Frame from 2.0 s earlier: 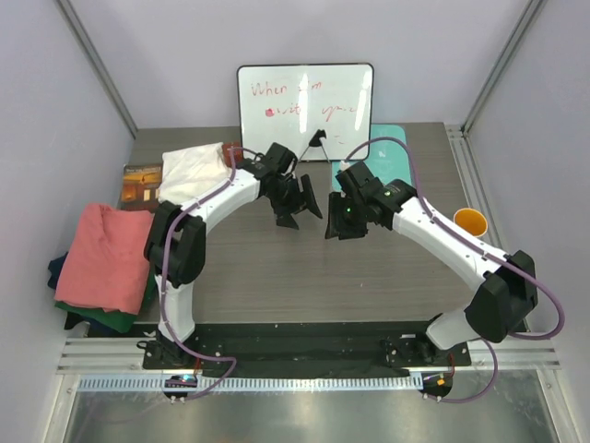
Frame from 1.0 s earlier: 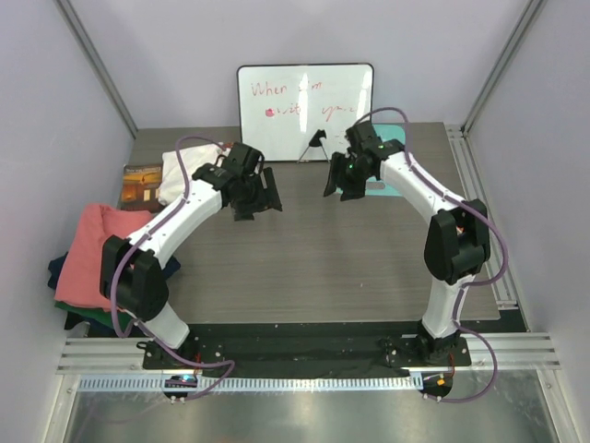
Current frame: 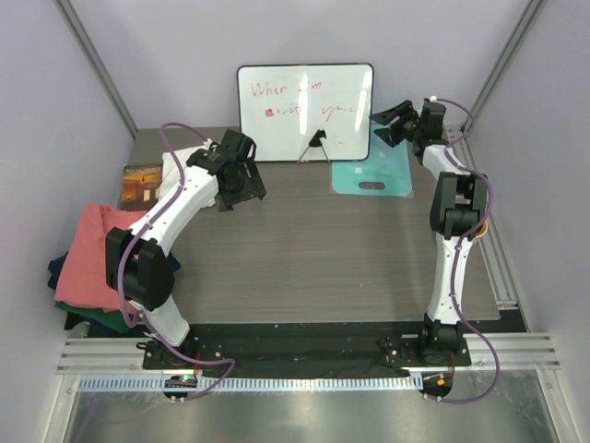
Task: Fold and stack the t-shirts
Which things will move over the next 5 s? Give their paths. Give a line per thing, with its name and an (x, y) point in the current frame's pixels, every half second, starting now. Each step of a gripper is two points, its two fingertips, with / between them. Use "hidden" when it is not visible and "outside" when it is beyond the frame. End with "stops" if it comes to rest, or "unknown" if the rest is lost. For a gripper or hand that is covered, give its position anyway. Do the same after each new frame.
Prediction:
whiteboard with red writing: (305, 113) (303, 113) (296, 113) (261, 115) (250, 117) (250, 117) (250, 117) (250, 117) (240, 115) (230, 113) (213, 117)
small black wire stand: (315, 146) (315, 146) (313, 146) (313, 147) (313, 147) (313, 147) (313, 147) (313, 147) (300, 145) (287, 143) (262, 146)
white t-shirt: (195, 174) (194, 174) (191, 175) (172, 181) stops
red-brown cube: hidden hidden hidden (189, 157) (179, 159) (179, 159) (179, 159) (179, 159) (175, 160) (172, 161) (193, 163)
brown and orange book: (142, 187) (142, 187) (140, 187) (128, 192) stops
robot's left gripper: (235, 208)/(260, 198) (231, 212)/(257, 203) (230, 214)/(256, 207) (225, 220)/(250, 212) (224, 224)/(249, 217) (228, 224)/(253, 217) (229, 227)/(254, 219) (229, 227)/(254, 219) (229, 228)/(254, 220) (228, 229)/(253, 222) (226, 232)/(250, 225)
robot's right gripper: (370, 118)/(374, 131) (368, 111)/(368, 123) (349, 121)/(351, 133) (314, 123)/(316, 133) (302, 125)/(306, 135) (323, 132)/(326, 143) (324, 128)/(330, 140) (317, 151)/(325, 161) (307, 148)/(314, 158) (294, 147)/(299, 158) (273, 153)/(277, 164)

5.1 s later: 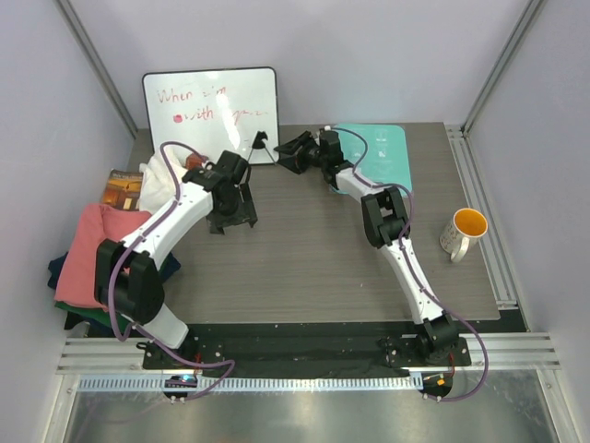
robot's left gripper: (226, 232)/(250, 225) (224, 235)/(248, 227) (218, 232)/(244, 222) (233, 229)/(256, 219) (243, 229)/(266, 218) (250, 230)/(272, 218) (247, 227)/(268, 215) (246, 226)/(267, 215) (245, 226)/(268, 216) (238, 227)/(261, 219) (234, 225)/(257, 216)
robot's right gripper: (273, 153)/(277, 164) (269, 153)/(272, 165) (289, 169)/(298, 181) (300, 199)/(314, 205) (321, 236)/(338, 241) (325, 237)/(342, 241) (328, 238)/(346, 240) (327, 230)/(344, 229) (316, 187)/(332, 187) (320, 180)/(336, 183) (349, 172)/(364, 177)

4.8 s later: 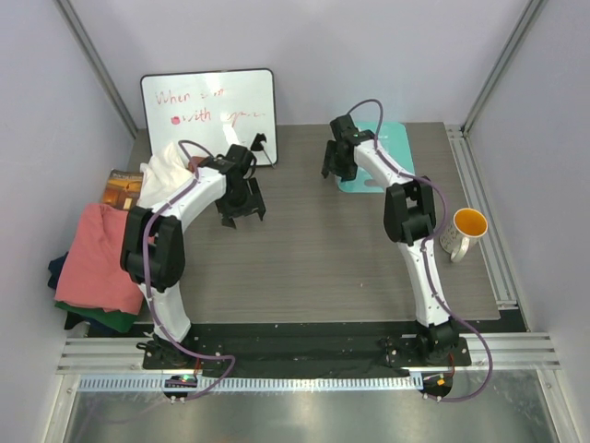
robot's left gripper: (237, 226)/(260, 218) (233, 223)/(256, 215) (235, 227)/(258, 217) (239, 232)/(261, 221) (241, 247)/(263, 237) (236, 251)/(258, 241) (228, 249)/(251, 237) (200, 174)/(226, 157) (187, 169)/(211, 153) (185, 166)/(207, 152) (188, 184)/(209, 172)
robot's right gripper: (327, 178)/(342, 181) (359, 171)/(374, 177) (347, 160)/(362, 166) (329, 166)/(344, 172) (310, 227)/(327, 229) (314, 238)/(331, 240) (312, 241)/(327, 243) (323, 271)/(338, 273) (330, 280)/(345, 282) (328, 283)/(343, 286) (326, 282)/(341, 285)

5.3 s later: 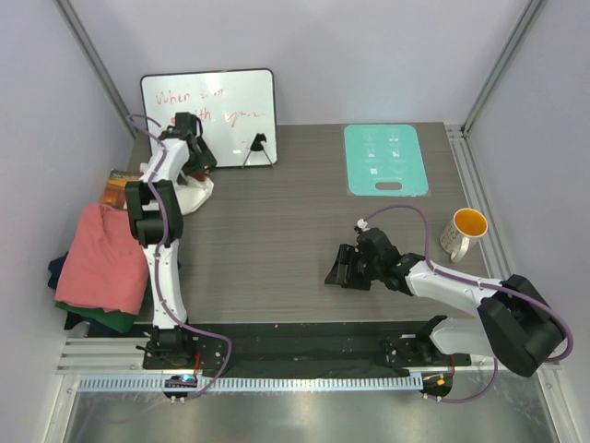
red-brown cube: (199, 169) (199, 169) (199, 168) (199, 168) (200, 168) (203, 169) (212, 173) (228, 180) (268, 218) (304, 200) (297, 185)
robot's left gripper: (187, 183)/(209, 171) (192, 172)/(206, 165) (191, 178)/(211, 168) (186, 157)/(207, 147) (190, 169)/(211, 160) (195, 171)/(211, 164) (202, 173)/(220, 167) (215, 171)/(234, 165) (261, 214)/(281, 214) (297, 192)/(317, 193) (285, 182)/(307, 181)
robot's right gripper: (326, 281)/(341, 285) (326, 282)/(340, 285) (324, 281)/(338, 285) (318, 280)/(332, 283) (318, 280)/(332, 284) (318, 280)/(332, 284) (318, 280)/(332, 284) (320, 282)/(334, 286) (327, 280)/(342, 284) (335, 271)/(351, 275) (336, 275)/(352, 279)

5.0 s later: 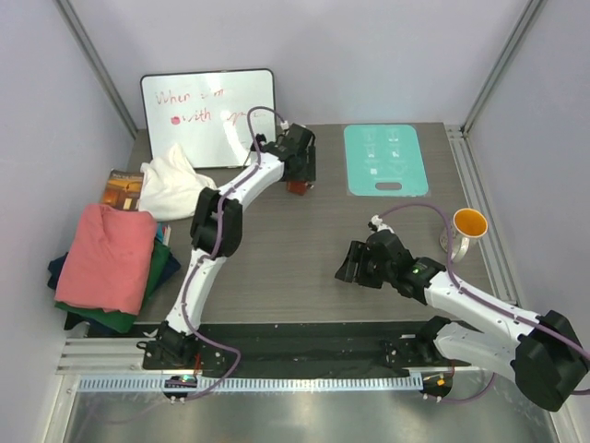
white t-shirt: (174, 184) (174, 184) (174, 184) (174, 184) (174, 184) (174, 184) (174, 184) (174, 184) (174, 184) (175, 185) (192, 190)
red-brown cube: (298, 185) (294, 189) (293, 189) (293, 189) hidden hidden (311, 151) stops
robot's left gripper: (291, 180)/(312, 179) (284, 185)/(307, 186) (262, 202)/(286, 203) (272, 221)/(272, 221) (289, 202)/(289, 202) (302, 175)/(312, 175) (260, 217)/(281, 215) (224, 225)/(247, 217) (202, 198)/(225, 187) (196, 205)/(216, 194) (208, 211)/(208, 211)
robot's right gripper: (337, 275)/(353, 279) (336, 280)/(352, 284) (332, 279)/(347, 283) (330, 281)/(344, 285) (329, 284)/(344, 288) (330, 286)/(345, 290) (327, 285)/(342, 289) (320, 291)/(335, 294) stops

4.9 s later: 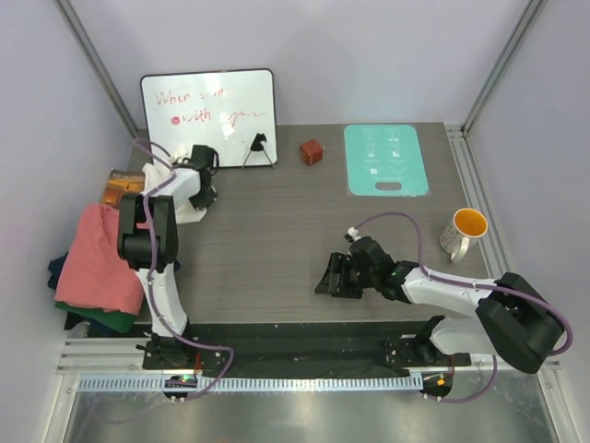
white t-shirt: (176, 186) (230, 198) (281, 236) (303, 260) (298, 266) (299, 252) (300, 238) (301, 228) (304, 230) (307, 231) (310, 221)
robot's left gripper: (203, 207)/(204, 207) (223, 198)/(223, 198) (283, 234)/(284, 234) (287, 258)/(299, 261) (258, 275)/(284, 275) (264, 224)/(290, 222) (261, 230)/(288, 229) (236, 240)/(264, 237) (233, 251)/(261, 248) (234, 257)/(261, 253) (240, 259)/(265, 255)
robot's right gripper: (316, 291)/(331, 294) (318, 291)/(334, 294) (317, 237)/(334, 239) (323, 242)/(343, 244) (320, 260)/(338, 259) (301, 293)/(319, 287) (280, 279)/(303, 269) (301, 238)/(326, 232) (306, 238)/(330, 232) (316, 240)/(316, 240) (314, 218)/(314, 218)

